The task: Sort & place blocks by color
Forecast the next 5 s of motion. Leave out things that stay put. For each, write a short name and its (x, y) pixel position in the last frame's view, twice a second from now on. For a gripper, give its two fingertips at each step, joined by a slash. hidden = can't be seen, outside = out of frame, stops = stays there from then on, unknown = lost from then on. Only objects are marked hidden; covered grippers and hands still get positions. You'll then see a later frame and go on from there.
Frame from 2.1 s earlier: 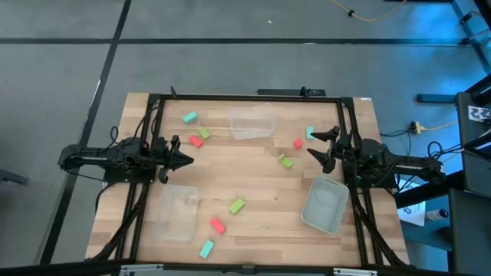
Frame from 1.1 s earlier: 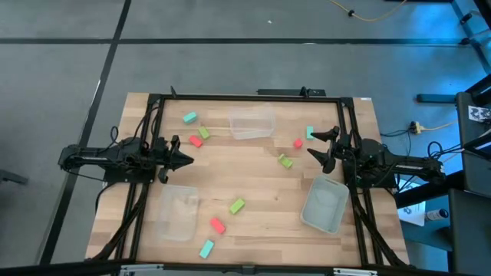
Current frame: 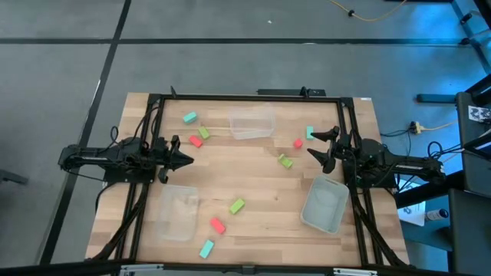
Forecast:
robot's left gripper: (194, 161)/(193, 162) (194, 161)/(193, 162) (194, 161)/(193, 162) (194, 161)/(193, 162) (194, 161)/(193, 162) (194, 161)/(193, 162) (194, 161)/(193, 162) (194, 161)/(193, 162) (194, 158)/(194, 159) (191, 146)/(190, 147) (194, 128)/(194, 129)
robot's right gripper: (308, 149)/(311, 134) (311, 145)/(314, 130) (318, 139)/(315, 131) (318, 141)/(314, 132) (331, 125)/(327, 112) (308, 124)/(309, 109) stops

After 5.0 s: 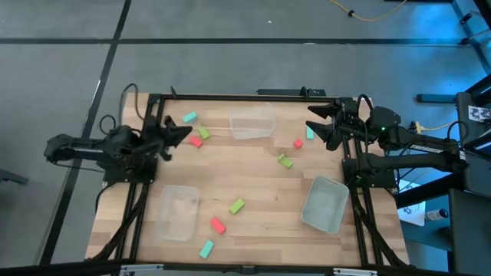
robot's left gripper: (194, 128)/(194, 129) (201, 117)/(202, 122) stops
robot's right gripper: (306, 122)/(308, 108) (306, 122)/(308, 108) (306, 122)/(308, 108) (306, 122)/(308, 108) (306, 122)/(308, 108) (306, 122)/(308, 108) (306, 122)/(308, 108) (306, 122)/(308, 108) (306, 122)/(308, 108) (295, 128)/(298, 116) (291, 131)/(294, 119)

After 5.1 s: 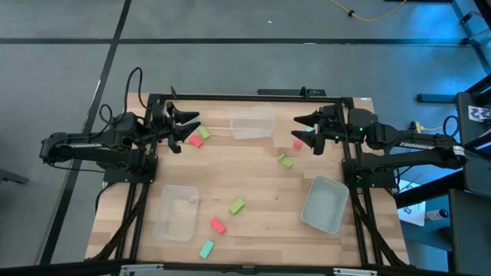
green block: (285, 161) (285, 161) (285, 161) (285, 161) (288, 161) (285, 156) (280, 147) (275, 145) (271, 146) (266, 147) (252, 146)
robot's left gripper: (199, 114)/(201, 122) (199, 114)/(201, 122) (199, 113)/(201, 122) (199, 113)/(201, 122) (199, 113)/(201, 122) (199, 113)/(201, 122) (199, 114)/(201, 122) (201, 121)/(201, 129) (212, 128)/(212, 137) (218, 130)/(217, 139) (235, 137)/(234, 146)
robot's right gripper: (291, 133)/(294, 120) (281, 162)/(289, 151) (282, 166)/(292, 156) (286, 170)/(296, 159) (289, 166)/(293, 162) (290, 167)/(292, 163) (277, 153)/(278, 148) (277, 154)/(277, 148) (275, 155)/(275, 149) (265, 156)/(265, 150) (251, 155)/(251, 149)

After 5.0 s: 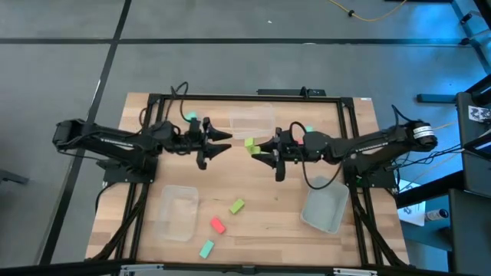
green block: (252, 146) (250, 146) (247, 146) (236, 138) (209, 142) (196, 167) (181, 196) hidden hidden hidden hidden
robot's left gripper: (233, 136)/(232, 146) (253, 142)/(251, 152) (253, 145)/(252, 151) (238, 133)/(237, 140) (213, 139)/(213, 146) (201, 167)/(199, 174) (177, 198)/(176, 205) (178, 203)/(176, 209) stops
robot's right gripper: (252, 155)/(252, 149) (249, 154)/(249, 148) (249, 155)/(249, 149) (258, 156)/(259, 141) (270, 147)/(275, 131) (273, 148)/(278, 133) stops

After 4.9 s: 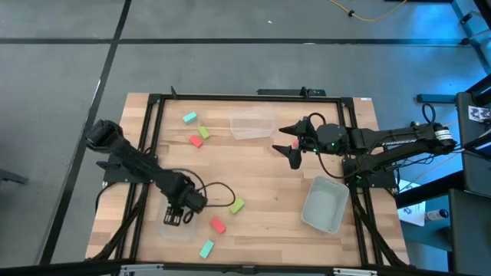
robot's left gripper: (179, 202)/(176, 212) (194, 158)/(195, 168) (207, 122)/(207, 132) (217, 129)/(217, 138) (212, 116)/(218, 123) (198, 122)/(206, 122) (201, 129)/(209, 127) (199, 132)/(207, 129) (200, 133)/(207, 130) (200, 134)/(206, 131) (199, 120)/(204, 120)

